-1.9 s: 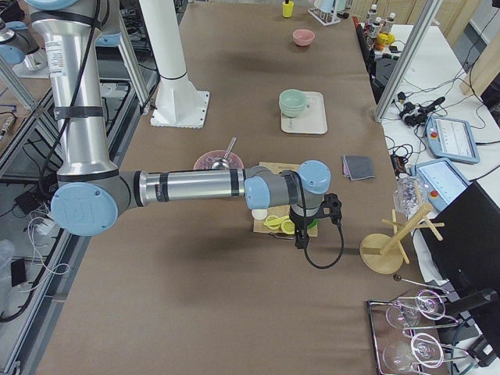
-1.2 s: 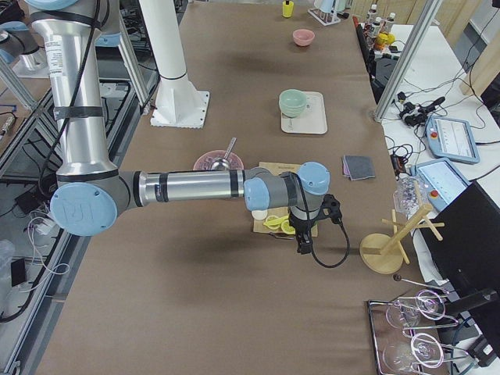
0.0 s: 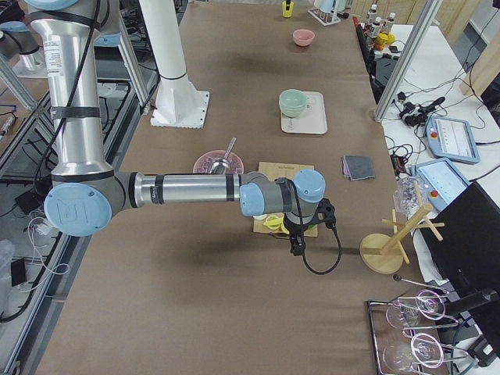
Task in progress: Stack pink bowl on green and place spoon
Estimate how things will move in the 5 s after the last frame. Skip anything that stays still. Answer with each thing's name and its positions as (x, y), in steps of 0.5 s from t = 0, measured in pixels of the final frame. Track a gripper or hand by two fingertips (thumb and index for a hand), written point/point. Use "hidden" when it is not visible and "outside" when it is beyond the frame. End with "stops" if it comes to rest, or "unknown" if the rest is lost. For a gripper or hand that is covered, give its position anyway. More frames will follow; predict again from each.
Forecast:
small pink bowl: (303, 37) (303, 37) (303, 37) (305, 41) (310, 47) (314, 53) (311, 64) (307, 76) (302, 88) (299, 90) (294, 95)
human hand: outside (4, 325)/(6, 341) (30, 287)/(34, 300) (46, 234)/(51, 244) (42, 187)/(46, 196) (38, 141)/(42, 149) (50, 116)/(52, 123) (66, 96)/(65, 103) (79, 75)/(75, 80) (36, 27)/(27, 27) outside
robot's left gripper: (284, 5)/(284, 11) (289, 10)/(289, 16) (294, 24)/(294, 31) (293, 30)/(293, 36) (297, 34)/(297, 35) (308, 45)/(308, 45) (304, 66)/(304, 66) (299, 77)/(300, 77) (295, 83)/(295, 83) stops
robot's right gripper: (287, 226)/(294, 251) (287, 217)/(294, 242) (286, 203)/(291, 227) (289, 199)/(294, 222) (291, 199)/(296, 221) (291, 192)/(296, 213) (286, 182)/(289, 201) (292, 182)/(292, 199) (295, 180)/(293, 196) (296, 182)/(294, 198) (294, 187)/(292, 198)

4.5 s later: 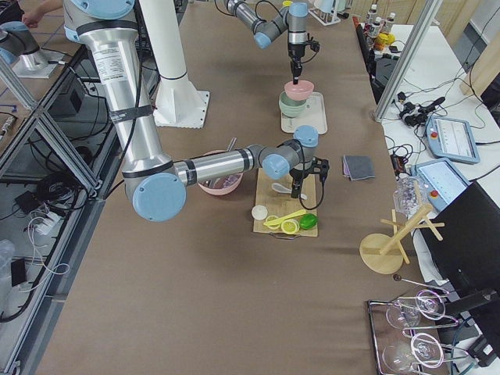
white spoon: (286, 190) (286, 190) (289, 161) (291, 129) (294, 96) (292, 96) (289, 99) stops
robot's left gripper: (292, 84)/(292, 85) (291, 81)/(294, 84) (294, 71)/(299, 75) (293, 52)/(298, 55) (290, 42)/(292, 46) (290, 41)/(291, 45) (290, 40)/(292, 44) (292, 34)/(293, 38) (290, 15)/(287, 21) (281, 7)/(277, 14) (279, 7)/(276, 14)
robot's right gripper: (296, 182)/(294, 198) (293, 187)/(292, 198) (293, 185)/(293, 186) (305, 142)/(305, 143) (304, 99)/(304, 100) (304, 94)/(303, 95) (306, 91)/(302, 98) (313, 112)/(306, 128) (311, 186)/(314, 206) (304, 218)/(311, 242) (303, 217)/(309, 241)

